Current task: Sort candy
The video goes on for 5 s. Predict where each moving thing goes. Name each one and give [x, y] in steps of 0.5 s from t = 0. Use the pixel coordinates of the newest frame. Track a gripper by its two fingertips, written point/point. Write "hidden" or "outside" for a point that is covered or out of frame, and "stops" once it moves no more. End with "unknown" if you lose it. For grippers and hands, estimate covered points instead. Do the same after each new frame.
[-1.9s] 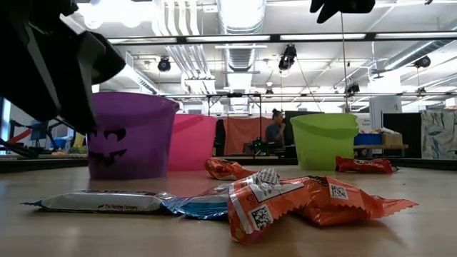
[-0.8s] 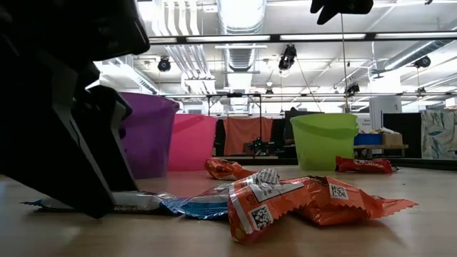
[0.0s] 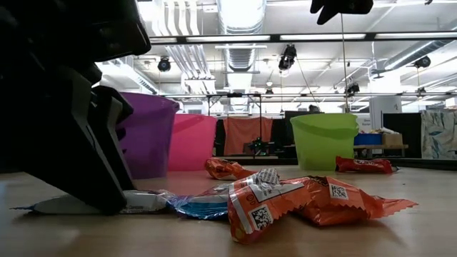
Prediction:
white Hershey's candy bar: [99, 203] [93, 143] [99, 150] hidden [180, 64] [183, 83] [188, 108] hidden hidden hidden hidden
robot's left gripper: [127, 205]/[118, 211] [114, 130]/[107, 128] [111, 127]/[111, 127] outside [179, 23]/[179, 23] [187, 81]/[187, 81] [188, 93]/[189, 93] [194, 49]/[196, 46] outside outside outside
robot's right gripper: [315, 14]/[320, 23] [315, 14]/[320, 24] [315, 14]/[320, 23] [315, 14]/[319, 23] [313, 14]/[318, 23] [310, 14]/[316, 23] [310, 13]/[316, 23] [329, 28]/[341, 37] [358, 88]/[371, 91] [371, 140]/[383, 139] [368, 159]/[381, 158]

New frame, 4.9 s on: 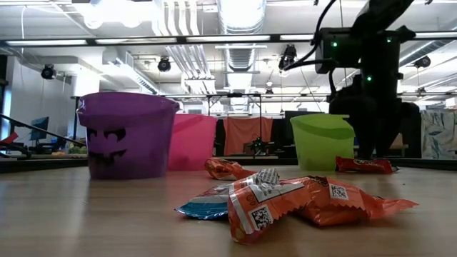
red KitKat candy bar: [364, 166] [364, 166] [364, 166] [361, 165] [356, 165] [356, 165] [344, 140] [312, 75] hidden hidden hidden
robot's right gripper: [368, 158]/[380, 156] [362, 165]/[373, 164] [366, 165]/[370, 165] [362, 160]/[367, 161] [357, 142]/[364, 143] [371, 158]/[380, 158] [371, 168]/[372, 168] [341, 95]/[342, 96] [251, 1]/[252, 3] outside outside

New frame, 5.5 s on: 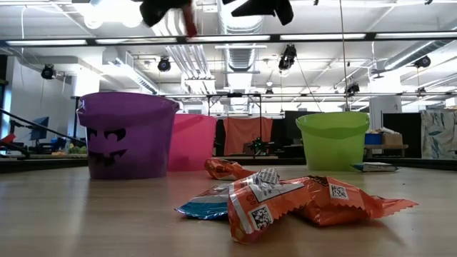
red KitKat candy bar: [189, 17] [160, 54] [144, 76] hidden hidden hidden hidden hidden hidden hidden hidden
white wrapped candy bar: hidden hidden hidden hidden hidden hidden hidden hidden [238, 147] [226, 99] [204, 69]
robot's left gripper: [193, 3]/[193, 0] [145, 58]/[145, 57] [153, 73]/[153, 71] [154, 71]/[153, 66] [164, 20]/[163, 12] outside outside outside outside outside outside
robot's right gripper: [225, 4]/[232, 15] [227, 22]/[236, 31] [230, 30]/[239, 38] [242, 46]/[252, 56] [234, 96]/[249, 105] [237, 148]/[252, 153] [227, 155]/[242, 160] [235, 176]/[248, 177] [244, 169]/[246, 169] [229, 91]/[231, 93] [204, 68]/[205, 69]

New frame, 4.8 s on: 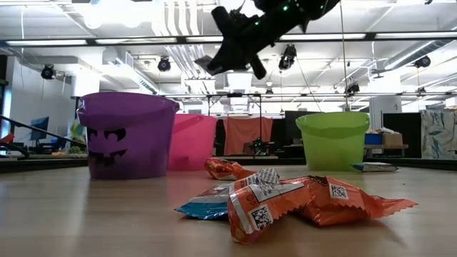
white wrapped candy bar: [209, 66] [196, 73] [191, 83] hidden hidden hidden hidden hidden hidden hidden hidden
orange Reese's candy: [229, 170] [229, 170] [229, 170] [229, 170] [229, 170] [229, 170] [229, 170] [229, 170] [229, 170] [229, 170] [235, 152]
robot's left gripper: outside outside [152, 4]/[155, 4] [155, 8]/[157, 8] [162, 9]/[164, 7] outside outside outside outside outside outside
robot's right gripper: [210, 69]/[211, 70] [197, 76]/[198, 76] [194, 87]/[195, 88] [192, 94]/[198, 97] [211, 79]/[218, 84] [218, 74]/[231, 89] [241, 102]/[257, 115] [227, 124]/[245, 136] [233, 162]/[252, 170] [237, 179]/[252, 183] [247, 169]/[249, 170]

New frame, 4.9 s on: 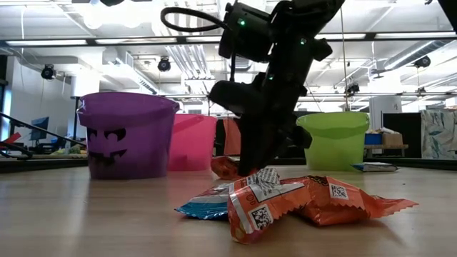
orange Reese's candy: [233, 168] [243, 86] [312, 87] [334, 94] hidden hidden hidden hidden hidden hidden hidden
robot's left gripper: outside outside outside outside [176, 8]/[180, 5] [182, 5]/outside outside outside [141, 97]/[154, 79] [199, 152]/[215, 142] [216, 160]/[232, 154]
robot's right gripper: [245, 176]/[248, 178] [251, 90]/[251, 90] [318, 88]/[318, 88] [342, 96]/[342, 96] [334, 98]/[340, 98] [310, 77]/[319, 79] [305, 69]/[311, 74] [314, 37]/[320, 47] outside/[347, 11] stops

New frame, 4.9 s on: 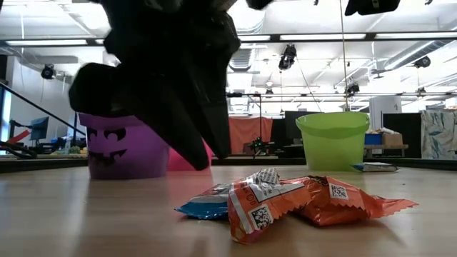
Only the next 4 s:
white and blue Hershey's candy bar: [220, 200] [220, 200] [219, 201] [214, 200] [209, 197] [198, 192] [164, 190] [164, 193] [164, 195]
robot's left gripper: [209, 158]/[226, 151] [234, 155]/[250, 149] [210, 174]/[242, 165] [219, 196]/[255, 192] [216, 197]/[226, 197] [221, 186]/[221, 186] [191, 156]/[191, 156] [172, 143]/[199, 140] [160, 188]/[191, 192]

